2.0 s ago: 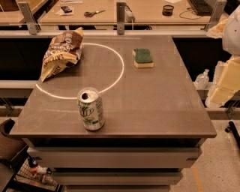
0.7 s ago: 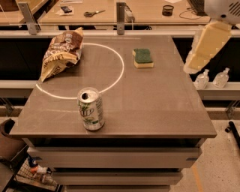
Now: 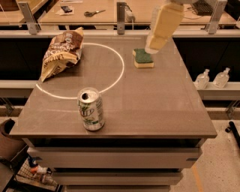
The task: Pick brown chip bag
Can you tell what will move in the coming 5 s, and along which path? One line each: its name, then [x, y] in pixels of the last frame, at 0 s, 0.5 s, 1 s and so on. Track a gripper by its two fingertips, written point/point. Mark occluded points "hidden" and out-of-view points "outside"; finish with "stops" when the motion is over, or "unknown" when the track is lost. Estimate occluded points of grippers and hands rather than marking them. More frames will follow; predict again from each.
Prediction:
robot gripper with yellow fingers: [150, 52]/[171, 0] [133, 47]/[150, 0] [116, 43]/[128, 0] [104, 40]/[114, 0] [102, 37]/[109, 0] [96, 35]/[99, 0] [89, 37]/[86, 0] [75, 47]/[68, 1] [63, 57]/[50, 8] [56, 66]/[45, 19] [52, 73]/[43, 28]

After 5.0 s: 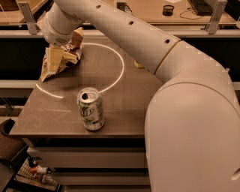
brown chip bag: [63, 53] [63, 53] [63, 53] [63, 53] [63, 53] [62, 54] [61, 54] [62, 53] [63, 51] [65, 49] [67, 46]
robot gripper with yellow fingers: [52, 73]/[43, 28] [53, 72]/[47, 29] [54, 72]/[51, 29] [59, 75]/[56, 34] [60, 74]/[58, 40] [60, 72]/[58, 47] [59, 70]/[58, 54] [59, 67]/[59, 58] [61, 64]/[61, 56] [64, 61]/[63, 53] [65, 53]/[66, 46]

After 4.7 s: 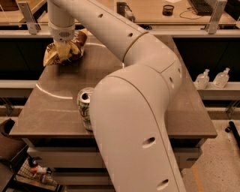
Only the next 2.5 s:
brown chip bag: [66, 48] [68, 44] [71, 39] [74, 32] [74, 24] [74, 15]
robot gripper with yellow fingers: [64, 59]/[64, 52] [66, 50]/[67, 43] [70, 41]/[71, 36] [72, 33]/[74, 28] [71, 22]/[73, 17] [70, 10]/[73, 7]

